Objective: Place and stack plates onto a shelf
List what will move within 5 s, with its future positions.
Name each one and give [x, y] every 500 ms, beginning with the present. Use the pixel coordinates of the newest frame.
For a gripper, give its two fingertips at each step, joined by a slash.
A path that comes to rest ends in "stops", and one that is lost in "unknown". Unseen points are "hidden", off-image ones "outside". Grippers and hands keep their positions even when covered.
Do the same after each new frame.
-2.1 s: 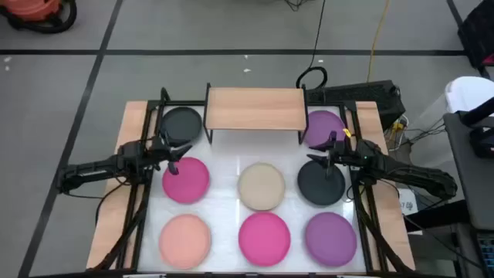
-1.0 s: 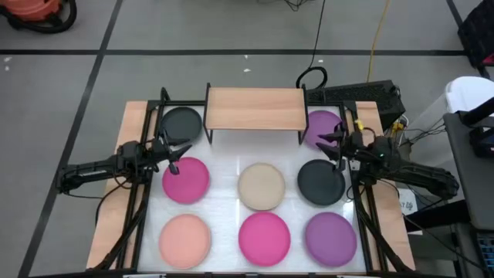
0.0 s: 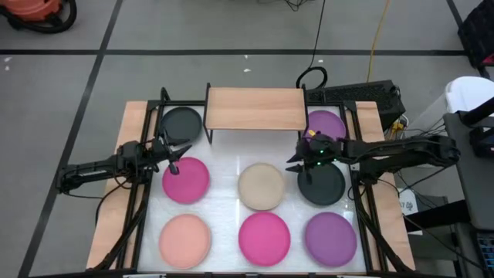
beige plate: [262, 186] [262, 186] [262, 186] [263, 186] [265, 177] [272, 132] [276, 104] [277, 105] stops
robot's right gripper: [285, 169]/[285, 163] [276, 170]/[278, 164] [275, 171]/[276, 166] [274, 169]/[274, 169] [265, 147]/[265, 147] [294, 94]/[294, 94] [294, 93]/[294, 93] [297, 94]/[297, 94] [298, 92]/[301, 90] [294, 107]/[296, 101] [288, 134]/[290, 128]

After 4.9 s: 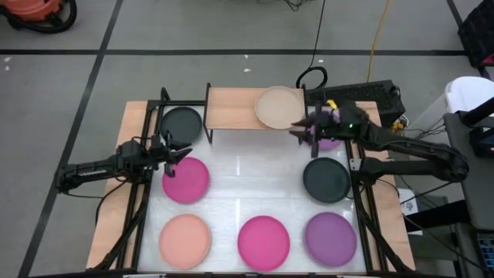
dark green plate: [181, 125] [181, 125] [181, 125] [181, 125] [181, 125] [181, 125] [181, 125] [177, 124] [169, 117] [179, 96] [213, 88]
robot's left gripper: [192, 145]/[192, 150] [197, 143]/[199, 148] [191, 142]/[194, 146] [183, 135]/[187, 139] [176, 136]/[181, 138] [184, 143]/[188, 146] [184, 143]/[187, 146] [186, 142]/[186, 142] [184, 129]/[184, 129] [193, 113]/[194, 113] [227, 111]/[227, 112]
robot's right gripper: [289, 131]/[290, 125] [286, 146]/[288, 139] [286, 148]/[287, 142] [286, 148]/[287, 141] [286, 147]/[287, 141] [286, 147]/[287, 140] [286, 147]/[287, 140] [286, 147]/[287, 141] [286, 147]/[287, 141] [286, 147]/[287, 140] [298, 148]/[297, 141]

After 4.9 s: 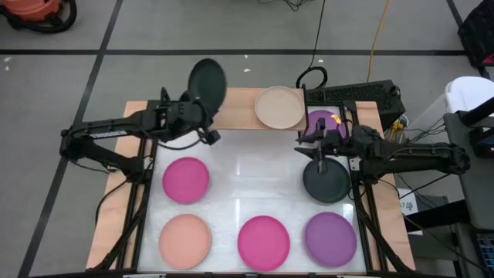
dark green plate: [207, 87] [240, 93] [272, 98] [278, 106] stops
robot's left gripper: [219, 110]/[219, 110] [258, 121]/[258, 121] [273, 124]/[273, 124] [272, 120]/[272, 123] [258, 114]/[259, 118] [228, 141]/[228, 145] [211, 139]/[212, 143] stops
robot's right gripper: [295, 148]/[295, 141] [304, 148]/[304, 141] [305, 148]/[305, 141] [305, 148]/[305, 141] [304, 151]/[304, 144] [302, 152]/[302, 145] [298, 151]/[298, 145] [305, 158]/[306, 152] [316, 158]/[318, 153] [317, 150]/[320, 146] [311, 148]/[315, 144]

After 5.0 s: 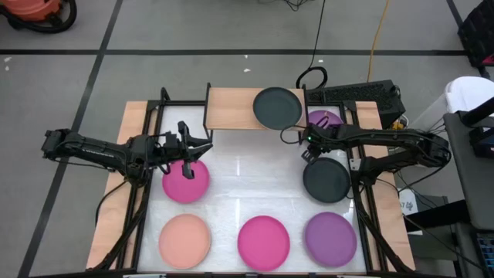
purple plate: [324, 130] [324, 130] [325, 130] [327, 127] [323, 112] [308, 93] [293, 101] [277, 108] stops
robot's left gripper: [212, 141]/[213, 145] [213, 141]/[213, 145] [213, 142]/[213, 146] [213, 142]/[213, 145] [213, 142]/[213, 146] [213, 142]/[213, 145] [213, 142]/[214, 146] [214, 142]/[215, 146] [215, 164]/[216, 168] [205, 182]/[207, 185] [209, 184]/[210, 186]
robot's right gripper: [311, 148]/[315, 144] [312, 147]/[316, 143] [314, 150]/[318, 146] [315, 147]/[315, 146] [320, 125]/[320, 125] [290, 115]/[290, 115] [275, 127]/[275, 127] [276, 128]/[278, 122] [282, 157]/[282, 148] [281, 167]/[281, 159] [281, 167]/[282, 158]

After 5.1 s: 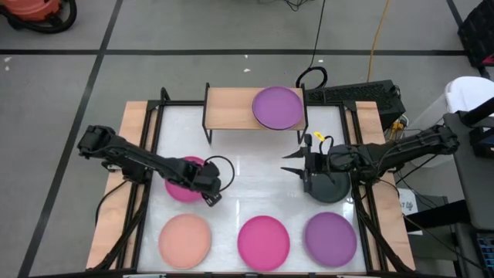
pink plate: [188, 179] [188, 179] [188, 177] [216, 168] [251, 142] [273, 107] [280, 100] [278, 104] stops
robot's left gripper: [211, 184]/[213, 187] [208, 189]/[210, 192] [204, 188]/[206, 190] [218, 203]/[218, 203] [247, 151]/[247, 151] [265, 126]/[265, 126] [270, 120]/[270, 121] [268, 110]/[268, 118] [255, 108]/[257, 118] [227, 134]/[229, 144] [216, 147]/[217, 156]
robot's right gripper: [281, 167]/[282, 158] [281, 167]/[282, 159] [281, 168]/[282, 159] [287, 165]/[287, 156] [305, 163]/[304, 153] [305, 164]/[304, 154] [303, 166]/[302, 155] [302, 166]/[302, 156] [302, 166]/[302, 156] [299, 162]/[300, 152] [290, 162]/[291, 153]

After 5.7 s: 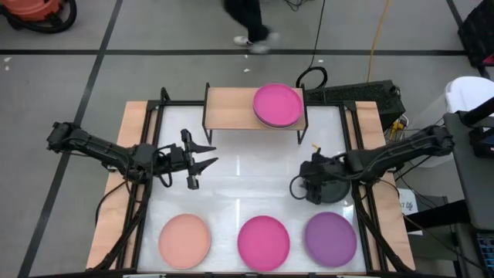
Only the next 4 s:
dark green plate: [326, 180] [327, 179] [327, 181] [327, 180] [327, 179] [320, 173] [306, 173] [283, 173] [266, 161]
robot's right gripper: [300, 185]/[302, 178] [305, 188]/[308, 182] [304, 188]/[306, 183] [302, 190]/[304, 185] [304, 191]/[307, 186] [305, 190]/[306, 187] [304, 193]/[304, 193] [287, 196]/[287, 196] [265, 166]/[265, 166]

